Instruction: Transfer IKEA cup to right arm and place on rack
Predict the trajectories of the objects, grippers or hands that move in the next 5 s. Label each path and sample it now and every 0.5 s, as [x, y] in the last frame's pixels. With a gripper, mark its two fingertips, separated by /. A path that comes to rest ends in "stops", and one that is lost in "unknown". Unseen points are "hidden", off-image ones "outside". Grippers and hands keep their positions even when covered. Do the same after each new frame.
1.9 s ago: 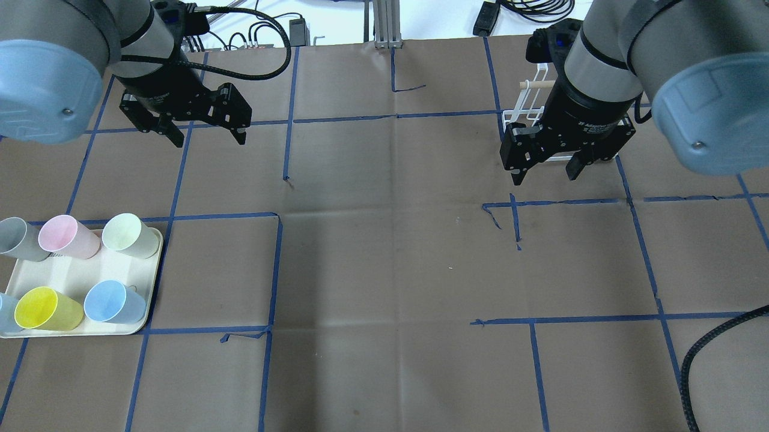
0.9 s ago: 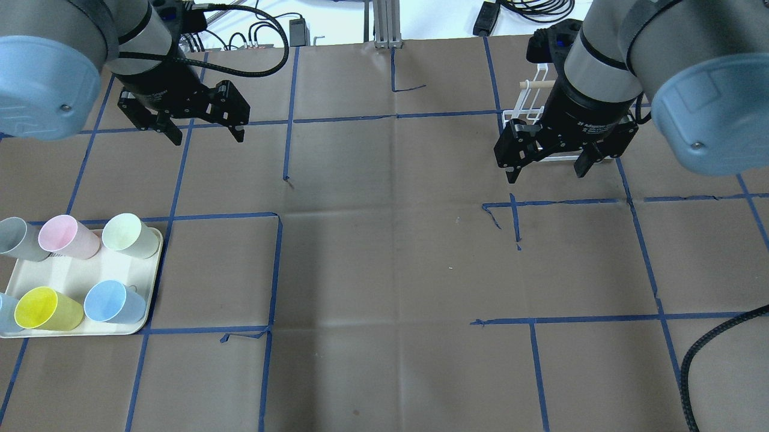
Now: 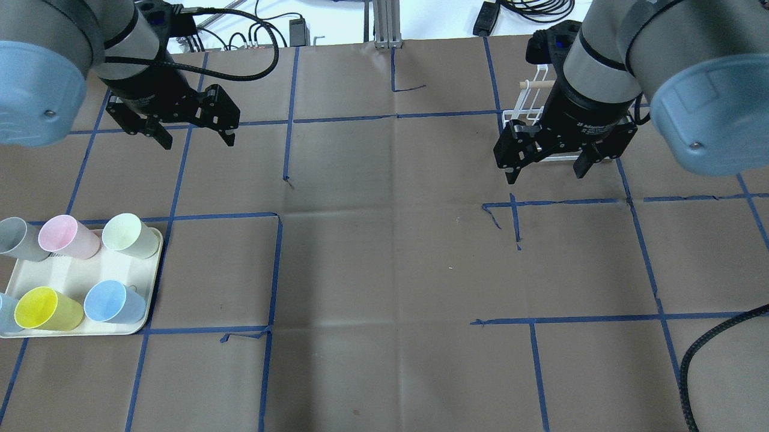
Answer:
pale white cup: [131, 236] [131, 236] [131, 236] [131, 236] [131, 236] [131, 236] [130, 237] [128, 239] [114, 228] [88, 184] [105, 132]
robot's left gripper: [172, 145]/[229, 142] [104, 152]/[161, 150] [50, 191]/[105, 186] [79, 205]/[127, 201] [110, 219]/[154, 216] [118, 227]/[161, 225] [118, 233]/[156, 232] [135, 235]/[144, 234] [129, 226]/[130, 226] [99, 178]/[100, 178] [113, 126]/[114, 126]

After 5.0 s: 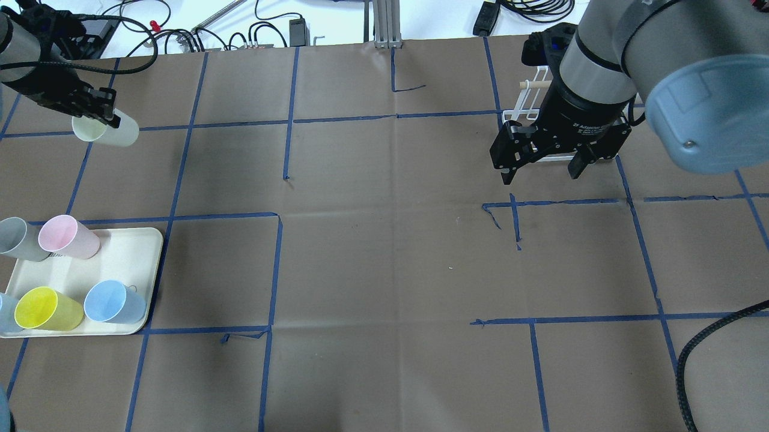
pale white cup: [106, 128] [168, 69] [215, 48] [252, 47] [309, 52] [327, 59] [344, 66] [347, 76] [350, 80] [357, 84] [363, 85]
robot's left gripper: [116, 122]/[117, 122] [174, 67]/[175, 67] [221, 56]/[222, 56] [285, 66]/[286, 66] [324, 68]/[325, 68] [350, 73]/[351, 74] [351, 83]/[352, 84] [354, 92]/[355, 93] [356, 98]/[357, 98] [364, 101]/[365, 102] [370, 102]/[371, 103]
robot's right gripper: [507, 180]/[568, 175] [499, 176]/[559, 172] [490, 136]/[551, 141] [446, 71]/[502, 90] [421, 42]/[466, 74] [422, 33]/[450, 81] [412, 47]/[427, 97] [407, 67]/[419, 114] [403, 52]/[415, 98] [394, 49]/[398, 95] [385, 55]/[389, 100]

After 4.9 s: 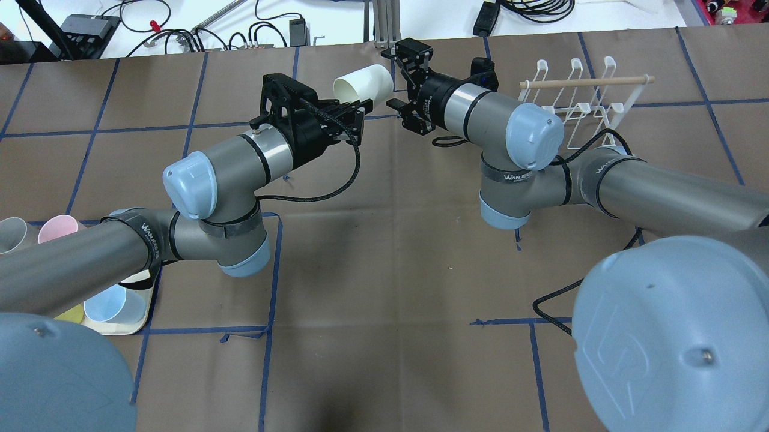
pale white cup: [363, 85] [363, 85] [364, 85] [363, 86] [362, 86] [361, 86] [361, 87] [361, 87] [378, 74] [420, 46] [481, 28]
robot's left gripper: [370, 102]/[371, 103] [370, 102]/[371, 103] [370, 103]/[371, 103] [370, 102]/[371, 103] [370, 102]/[371, 103] [370, 101]/[371, 102] [362, 95]/[377, 101] [328, 92]/[363, 105] [261, 104]/[295, 112] [219, 109]/[255, 105] [196, 113]/[236, 101]
robot's right gripper: [385, 54]/[390, 99] [383, 56]/[387, 101] [373, 58]/[379, 103] [365, 60]/[372, 105] [361, 62]/[368, 104] [361, 64]/[366, 98] [360, 64]/[366, 98] [361, 63]/[366, 97] [376, 51]/[381, 85] [420, 15]/[425, 51] outside/[500, 24]

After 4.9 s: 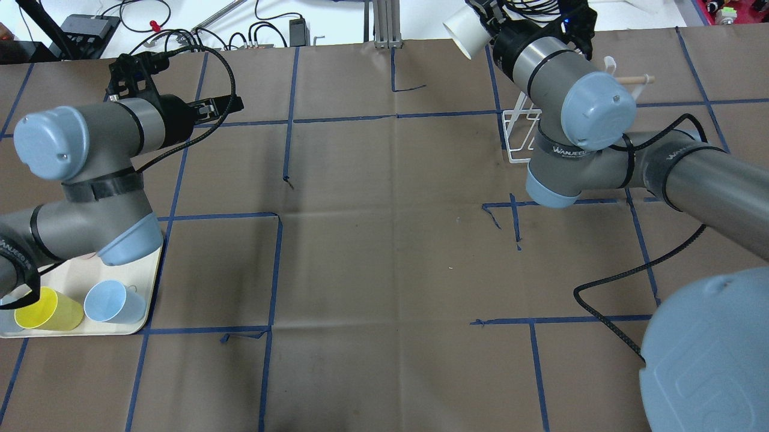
pale white cup: [471, 29] [516, 26] [553, 24] [565, 27] [559, 29] [554, 33] [546, 46] [535, 70] [533, 81] stops
robot's left gripper: [201, 113]/[239, 102] [184, 105]/[228, 89] [155, 105]/[210, 88] [162, 135]/[225, 123] [172, 157]/[232, 150] [144, 198]/[203, 192] [98, 248]/[154, 245] [72, 258]/[124, 262] [88, 257]/[135, 265] [104, 271]/[147, 276] [109, 292]/[152, 292]
robot's right gripper: outside/[482, 29] outside/[549, 10] outside/[580, 2] [547, 11]/[582, 15] [541, 21]/[574, 25] [537, 25]/[569, 29] [530, 33]/[561, 36] [527, 38]/[558, 41] [522, 37]/[565, 42] [524, 19]/[568, 24] outside

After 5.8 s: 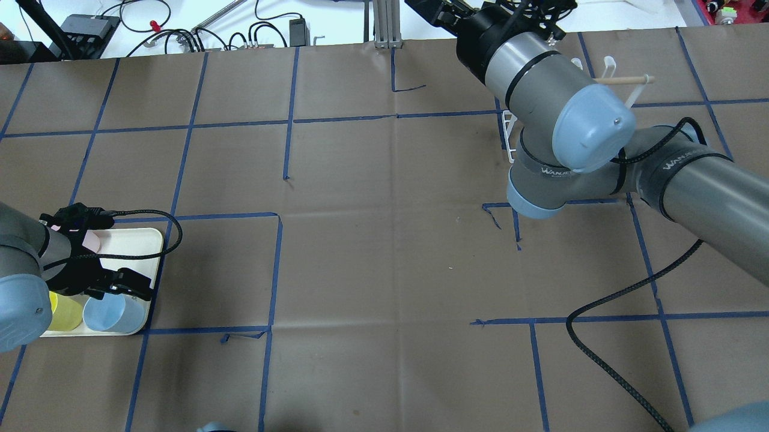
light blue cup: [114, 312] [115, 314] [115, 314] [110, 312] [100, 313] [73, 294] [61, 219] [120, 129] [198, 85] [264, 56] [307, 48]
robot's left gripper: [105, 294]/[149, 294] [114, 308]/[157, 308] [124, 311]/[153, 310] [136, 311]/[138, 311] [110, 309]/[112, 309] [81, 285]/[83, 285] [61, 210]/[63, 209] [123, 121]/[125, 121] [210, 70]/[211, 70] [263, 62]/[264, 62] [322, 53]/[323, 53]
robot's right gripper: outside outside/[410, 38] [377, 22]/[390, 69] [377, 27]/[388, 74] [377, 26]/[388, 73] [377, 25]/[388, 72] [377, 29]/[388, 76] [377, 33]/[388, 79] [369, 36]/[381, 84] [375, 39]/[388, 90] [378, 39]/[390, 90]

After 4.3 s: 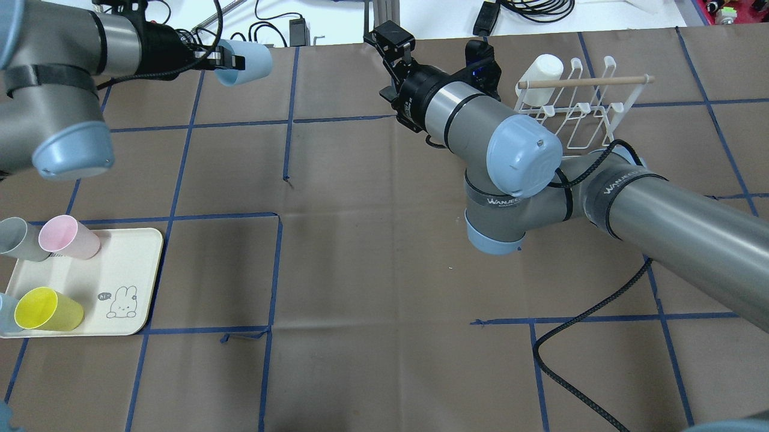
light blue cup: [244, 62] [290, 49] [330, 46] [351, 64] [358, 67] [361, 68] [361, 70] stops
robot's left gripper: [244, 62]/[245, 62] [296, 55]/[297, 55] [341, 69]/[342, 70] [351, 83]/[352, 83] [358, 85]/[359, 86] [360, 87]/[361, 87] [360, 87]/[361, 88] [365, 89]/[365, 89] [366, 89]/[367, 89] [366, 89]/[367, 89] [361, 85]/[372, 90]
robot's right gripper: [370, 38]/[383, 88] [378, 38]/[390, 90] [379, 41]/[391, 92] [386, 46]/[397, 96] [387, 41]/[398, 91] [382, 45]/[393, 94] [370, 41]/[382, 89] [363, 40]/[376, 88] [364, 40]/[377, 88] [364, 46]/[374, 82] [355, 50]/[365, 83]

